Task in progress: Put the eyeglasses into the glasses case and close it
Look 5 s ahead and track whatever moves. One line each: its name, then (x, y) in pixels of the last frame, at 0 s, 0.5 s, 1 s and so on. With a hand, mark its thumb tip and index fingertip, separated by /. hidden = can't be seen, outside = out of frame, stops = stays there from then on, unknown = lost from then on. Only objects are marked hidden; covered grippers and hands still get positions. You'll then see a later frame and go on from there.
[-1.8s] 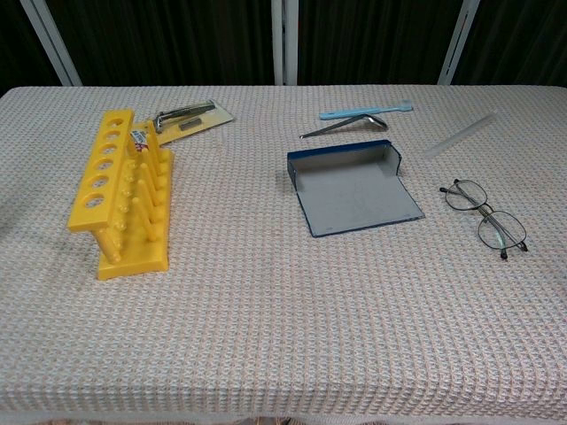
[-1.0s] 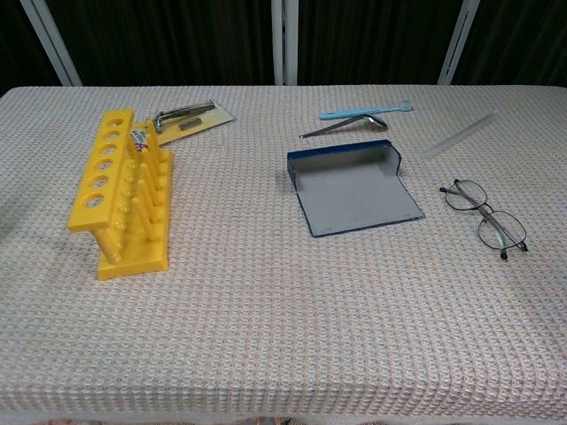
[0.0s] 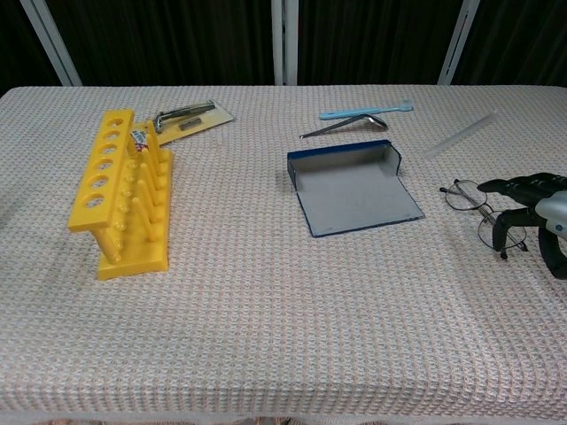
round wire-frame eyeglasses: (485, 215) (482, 212) (474, 206) (470, 212) (470, 213) (470, 213) (470, 213) (470, 213) (467, 212) (460, 202) (406, 181)
five-fingered robot hand: (563, 274)/(499, 248) (562, 270)/(504, 247) (565, 251)/(514, 229) (560, 224)/(511, 205) (529, 193)/(490, 166) (495, 189)/(467, 165) (480, 202)/(458, 184) (470, 212)/(453, 198) (464, 208)/(458, 202) (460, 197)/(456, 194) (408, 176)/(404, 172)

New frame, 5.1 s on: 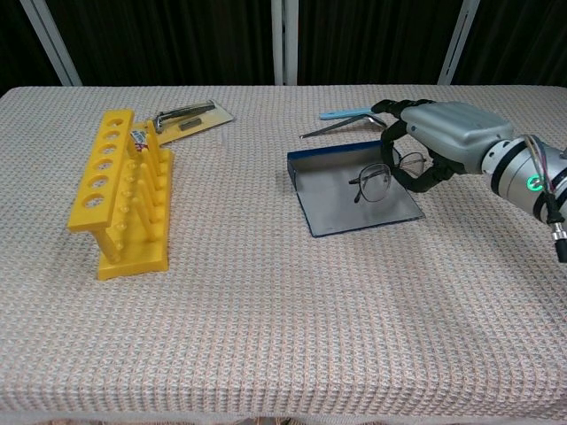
round wire-frame eyeglasses: (392, 176) (358, 178) (340, 177) (343, 175) (341, 175) (340, 174) (340, 174) (338, 172) (331, 168) (329, 174) (395, 200)
dark blue glasses case: (351, 187) (351, 187) (351, 187) (351, 187) (350, 186) (348, 184) (348, 184) (346, 182) (335, 164) (331, 169) (398, 195)
five-fingered robot hand: (395, 172)/(391, 167) (360, 174)/(356, 169) (342, 173)/(339, 168) (346, 170)/(342, 165) (342, 170)/(332, 154) (356, 188)/(333, 140) (378, 218)/(345, 151) (375, 221)/(340, 163) (349, 189)/(320, 152) (348, 175)/(334, 160) (428, 163)/(415, 170)

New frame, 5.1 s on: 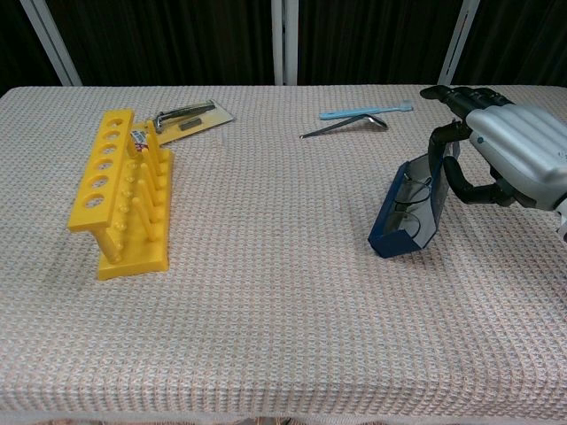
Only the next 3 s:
round wire-frame eyeglasses: (411, 205) (398, 217) hidden hidden hidden hidden hidden
dark blue glasses case: (415, 201) (401, 211) (400, 214) (393, 211) stops
five-fingered robot hand: (448, 160)/(434, 172) (408, 170)/(396, 182) (400, 175)/(388, 188) (391, 175)/(378, 186) (382, 189)/(357, 113) (421, 174)/(403, 78) (551, 143)/(542, 31)

